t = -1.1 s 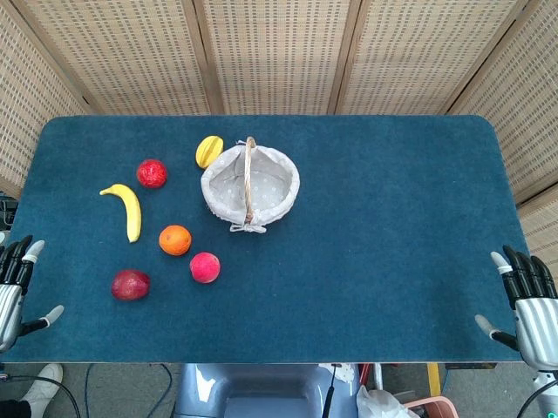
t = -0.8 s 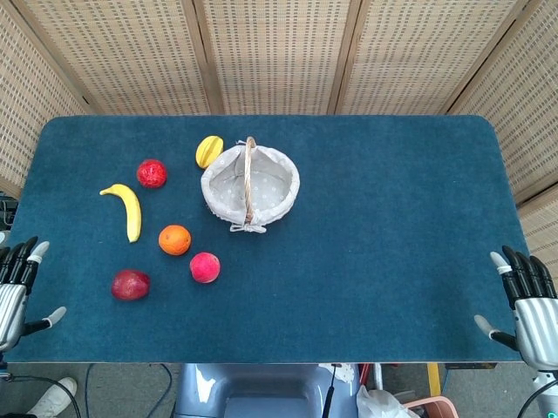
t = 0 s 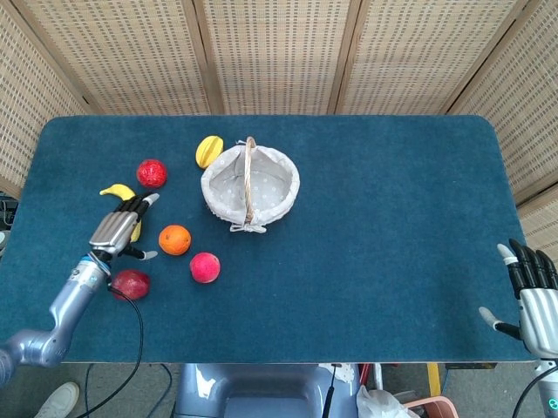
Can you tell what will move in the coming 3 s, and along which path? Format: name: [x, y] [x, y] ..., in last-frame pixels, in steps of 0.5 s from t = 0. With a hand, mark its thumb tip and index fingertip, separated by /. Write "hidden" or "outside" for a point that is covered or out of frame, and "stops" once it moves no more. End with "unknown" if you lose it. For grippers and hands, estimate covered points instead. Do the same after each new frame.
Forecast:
orange: [175, 240] [175, 240] [169, 216] [184, 180] [231, 182] [263, 195] [271, 193]
left robot hand: [156, 253]/[158, 196] [176, 262]/[184, 217] [177, 233]/[179, 199] [191, 199]/[193, 163] [223, 191]/[227, 142] [199, 193]/[192, 125] [141, 196]/[127, 125]
right robot hand: [480, 309]/[499, 246] [485, 307]/[506, 245] [489, 305]/[510, 243] [496, 302]/[520, 240] [499, 299]/[524, 237] [491, 301]/[514, 239] [486, 305]/[507, 242]

